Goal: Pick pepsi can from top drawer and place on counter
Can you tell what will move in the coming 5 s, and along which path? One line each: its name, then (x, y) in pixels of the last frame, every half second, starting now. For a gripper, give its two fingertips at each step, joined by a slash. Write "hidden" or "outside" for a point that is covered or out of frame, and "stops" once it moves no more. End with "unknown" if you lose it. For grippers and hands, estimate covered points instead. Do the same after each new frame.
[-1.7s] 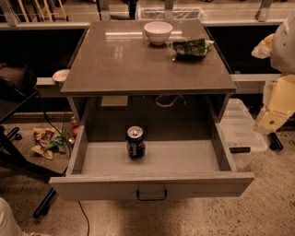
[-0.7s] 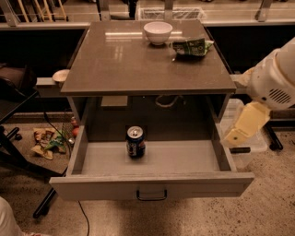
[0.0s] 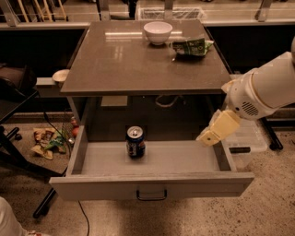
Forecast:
robot gripper with tan fingers: (201, 143)/(198, 136) (200, 144)/(197, 137) (185, 147)/(182, 140) (160, 150)/(157, 143) (147, 153)/(145, 145) (139, 155)/(138, 147) (133, 158)/(135, 144) (127, 160)/(133, 139) (125, 159)/(130, 136) (124, 157)/(129, 135) (124, 153)/(129, 135)

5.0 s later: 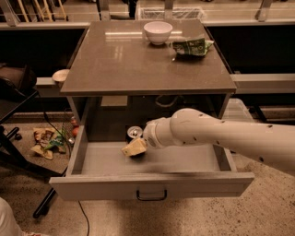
blue pepsi can: (136, 142) (136, 143) (142, 139) (151, 131) (156, 127) (161, 118) (169, 101) (173, 90) (172, 76) (168, 60) (166, 57)
robot gripper with tan fingers: (124, 153)/(129, 135) (125, 147)/(129, 135) (132, 140)/(135, 131) (141, 133)/(144, 124) (146, 129)/(149, 120) (151, 121)/(154, 112) (158, 104)/(161, 94) (161, 92)/(164, 83) (162, 77)/(164, 68) (159, 60)/(162, 52) (156, 57)/(159, 49)

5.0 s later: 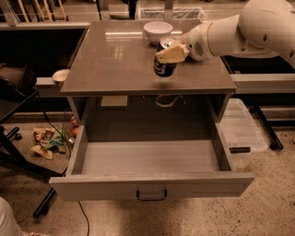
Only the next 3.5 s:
blue pepsi can: (166, 57) (163, 55) (160, 55) (158, 57) (157, 58) (160, 57) stops
robot gripper with tan fingers: (156, 57)/(159, 49) (153, 54)/(156, 46) (151, 53)/(153, 45) (149, 53)/(151, 46) (149, 54)/(151, 47) (151, 55)/(153, 46) (152, 56)/(155, 44) (152, 57)/(156, 43)

